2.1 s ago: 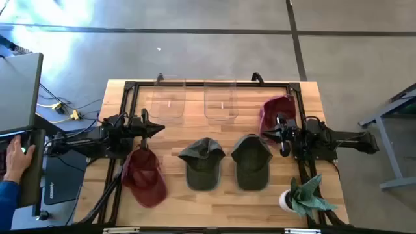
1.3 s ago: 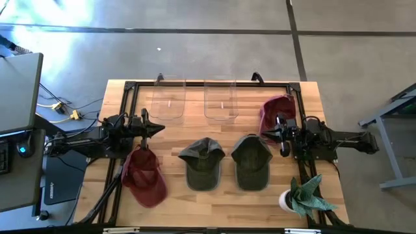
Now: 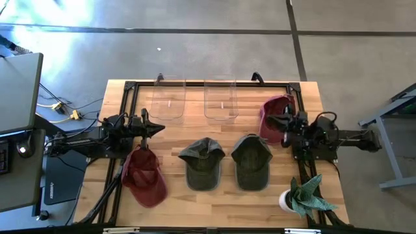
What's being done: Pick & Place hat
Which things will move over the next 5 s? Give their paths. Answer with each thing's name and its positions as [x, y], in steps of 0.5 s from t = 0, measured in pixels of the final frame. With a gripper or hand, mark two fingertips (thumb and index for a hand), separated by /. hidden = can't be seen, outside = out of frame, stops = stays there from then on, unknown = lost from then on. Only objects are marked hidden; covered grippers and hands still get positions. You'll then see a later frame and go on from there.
dark green cap: [252, 162] [252, 162] [252, 162] [252, 162] [251, 161] [244, 161] [230, 165] [218, 169] [212, 172] [207, 171] [207, 178]
dark green cap: [202, 164] [202, 164] [202, 164] [202, 164] [202, 164] [199, 168] [192, 176] [187, 181] stops
robot's left gripper: [165, 128]/[165, 128] [165, 128]/[165, 128] [165, 128]/[165, 128] [165, 128]/[165, 128] [165, 128]/[165, 128] [165, 128]/[165, 128] [165, 128]/[165, 128] [165, 131]/[165, 131] [158, 149]/[158, 149] [184, 161]/[181, 171] [208, 172]/[202, 185]
robot's right gripper: [268, 117]/[268, 117] [246, 137]/[246, 131] [231, 182]/[234, 169] [232, 187]/[239, 177] [245, 180]/[249, 174] [250, 185]/[250, 185] [248, 190]/[248, 189] [240, 190]/[240, 189] [236, 192]/[236, 191] [230, 184]/[230, 184] [232, 189]/[231, 188]

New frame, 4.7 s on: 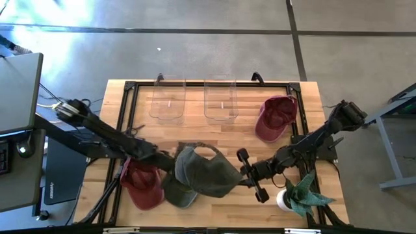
dark green cap: [207, 171] [207, 181] [207, 185] [218, 147] [219, 146] [220, 145] [220, 144] [219, 144] [223, 151] [222, 151] [221, 155]
robot's left gripper: [197, 169]/[191, 182] [207, 174]/[201, 186] [206, 184]/[205, 184] [201, 159]/[201, 159] [200, 159]/[200, 159] [202, 160]/[202, 160] [202, 160]/[202, 160] [202, 161]/[202, 161] [201, 156]/[201, 156] [200, 157]/[200, 157] [200, 159]/[200, 159]
robot's right gripper: [231, 185]/[230, 184] [232, 190]/[232, 189] [231, 189]/[231, 187] [245, 171]/[245, 162] [240, 185]/[239, 178] [229, 169]/[229, 156] [222, 162]/[222, 149] [226, 157]/[226, 143] [230, 175]/[227, 162] [233, 174]/[232, 164] [233, 164]/[225, 153]

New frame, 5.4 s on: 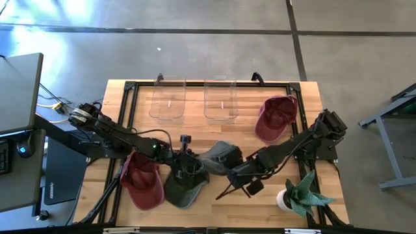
dark green cap: [221, 158] [219, 166] [220, 167] [218, 165] [222, 163] [225, 149] [219, 100] [218, 86] [219, 84] [219, 87] [218, 90]
hand on the right: outside outside outside outside outside outside outside [245, 230]/[241, 223] [245, 219]/[239, 205] [246, 224]/[243, 213] [246, 229]/[248, 221]
robot's left gripper: [199, 155]/[199, 155] [198, 164]/[198, 164] [199, 164]/[199, 164] [199, 161]/[199, 161] [201, 156]/[201, 156] [193, 141]/[193, 150] [179, 129]/[180, 138] [178, 122]/[180, 131] [184, 118]/[186, 127] [185, 119]/[187, 128] [186, 121]/[188, 130]
robot's right gripper: [236, 176]/[233, 172] [234, 182]/[229, 170] [238, 179]/[231, 170] [234, 176]/[231, 170] [225, 180]/[223, 174] [221, 156]/[221, 156] [218, 94]/[218, 94] [217, 86]/[217, 86] [216, 81]/[215, 77] [218, 82]/[219, 72] [223, 82]/[227, 73]

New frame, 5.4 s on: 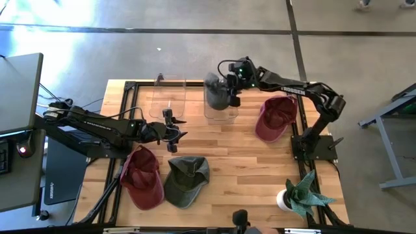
maroon cap: [276, 118] [276, 118] [276, 118] [276, 118] [276, 118] [276, 118] [277, 118] [276, 116] [247, 126] [212, 142] [213, 141]
hand on the right: [246, 233]/[251, 228] [240, 218]/[250, 211] outside outside outside outside outside outside outside outside outside
robot's left gripper: [187, 122]/[188, 131] [187, 122]/[188, 131] [187, 122]/[188, 131] [187, 122]/[188, 131] [185, 123]/[186, 132] [183, 123]/[184, 132] [183, 124]/[184, 133] [183, 122]/[184, 131] [182, 122]/[184, 131] [187, 157]/[185, 167] [199, 156]/[202, 163]
robot's right gripper: [220, 89]/[220, 87] [219, 87]/[219, 86] [220, 77]/[218, 73] [227, 85]/[231, 76] [246, 126]/[253, 119] [253, 122]/[264, 118] [258, 126]/[266, 122] [270, 125]/[271, 124] [262, 124]/[262, 123] [232, 161]/[232, 161] [232, 154]/[232, 154]

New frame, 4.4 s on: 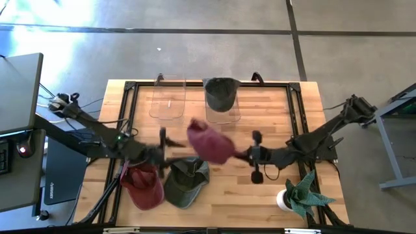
maroon cap: [211, 142] [213, 141] [215, 141] [215, 148] [214, 147] [216, 156] stops
robot's left gripper: [187, 148]/[186, 159] [199, 162]/[200, 170] [202, 142]/[204, 146] [207, 155]/[206, 160] [198, 140]/[199, 145] [207, 168]/[206, 168] [202, 162]/[202, 162] [219, 173]/[219, 173] [210, 166]/[210, 166] [205, 156]/[205, 156] [204, 147]/[204, 147]

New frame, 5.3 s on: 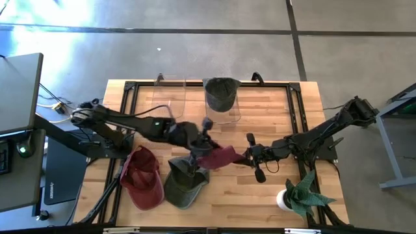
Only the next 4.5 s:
maroon cap: [218, 157] [216, 155] [214, 153] [215, 152] [216, 152] [216, 152] [216, 155] [200, 123] [177, 79] [172, 86]
robot's left gripper: [220, 148]/[220, 148] [212, 163]/[212, 163] [197, 149]/[191, 161] [213, 162]/[205, 178] [214, 146]/[212, 161] [213, 156]/[210, 171] [210, 168]/[210, 169] [194, 118]/[194, 118] [172, 79]/[172, 79] [175, 82]/[175, 82]
robot's right gripper: [233, 162]/[233, 162] [233, 161]/[233, 160] [233, 161]/[233, 160] [233, 160]/[233, 160] [233, 159]/[233, 159] [233, 159]/[233, 159] [233, 160]/[233, 158] [233, 158]/[233, 147] stops

